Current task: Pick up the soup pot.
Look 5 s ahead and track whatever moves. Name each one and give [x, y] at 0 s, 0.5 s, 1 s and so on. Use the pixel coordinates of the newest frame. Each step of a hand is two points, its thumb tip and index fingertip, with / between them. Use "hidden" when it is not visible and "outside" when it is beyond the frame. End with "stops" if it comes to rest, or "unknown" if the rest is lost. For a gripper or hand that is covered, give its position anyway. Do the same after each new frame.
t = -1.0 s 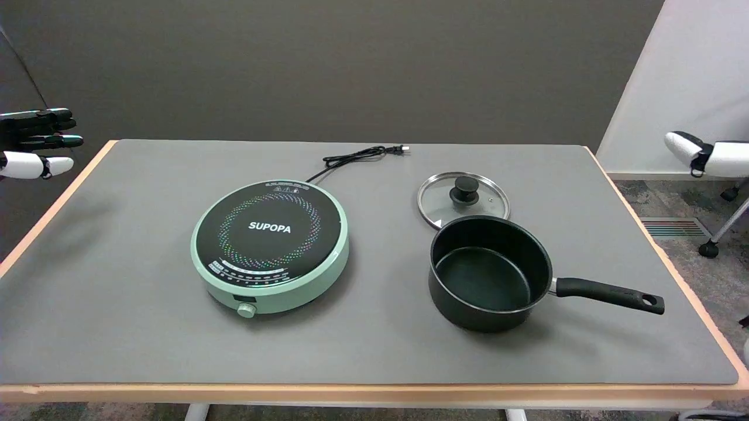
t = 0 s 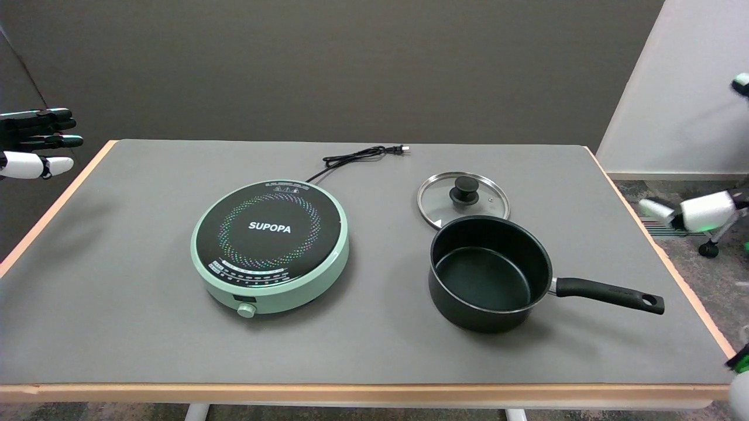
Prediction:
right robot hand: [641, 205]/[736, 81] [599, 231]/[682, 102] [557, 257]/[627, 124] [549, 301]/[606, 171] [563, 349]/[609, 215] [571, 354]/[618, 223] [564, 345]/[617, 222] [560, 340]/[618, 229] [559, 335]/[621, 231] [564, 329]/[624, 232] [574, 317]/[619, 247]

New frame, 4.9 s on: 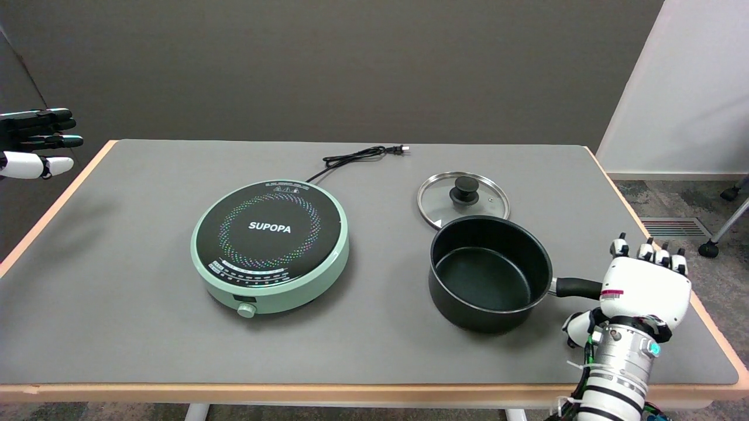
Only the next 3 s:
black soup pot: [504, 276] [504, 276] [504, 276] [504, 274] [500, 270] [497, 261] [496, 241]
right robot hand: [572, 319]/[619, 243] [579, 310]/[618, 264] [581, 302]/[610, 278] [576, 297]/[596, 281] [573, 292]/[591, 278] [572, 280]/[589, 266] [573, 258]/[591, 244]

